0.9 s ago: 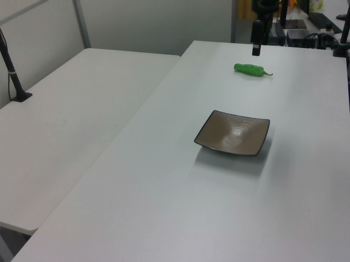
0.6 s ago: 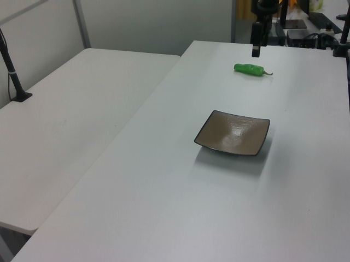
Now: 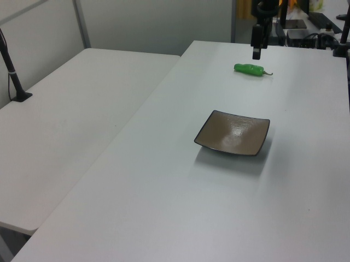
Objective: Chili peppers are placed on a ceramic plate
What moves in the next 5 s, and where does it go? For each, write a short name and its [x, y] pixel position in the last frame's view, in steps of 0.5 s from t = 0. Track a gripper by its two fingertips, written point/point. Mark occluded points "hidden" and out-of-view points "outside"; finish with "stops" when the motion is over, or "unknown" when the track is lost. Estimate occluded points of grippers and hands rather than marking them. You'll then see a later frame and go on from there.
green chili pepper: [250, 70] [250, 70] [250, 70] [250, 70] [250, 70] [250, 70] [250, 70] [250, 69] [250, 67] [251, 57] [253, 45]
gripper: [263, 49]/[256, 59] [264, 45]/[256, 54] [265, 33]/[260, 42] [263, 31]/[259, 39] [260, 40]/[255, 49] [258, 50]/[252, 60] [259, 64]/[252, 74] [258, 67]/[252, 76] [257, 70]/[254, 75] [257, 60]/[254, 64] [261, 45]/[260, 48]

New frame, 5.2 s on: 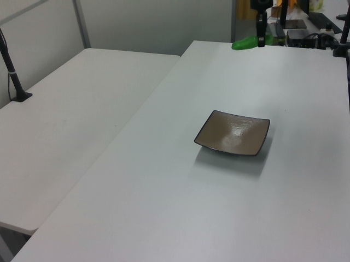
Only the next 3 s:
green chili pepper: [254, 42] [249, 61] [235, 100] [230, 127] [231, 133] stops
gripper: [262, 44]/[261, 47] [260, 62]/[257, 66] [244, 102]/[237, 107] [238, 129]/[231, 134] [239, 132]/[230, 139] [236, 115]/[219, 124] [247, 62]/[228, 67]

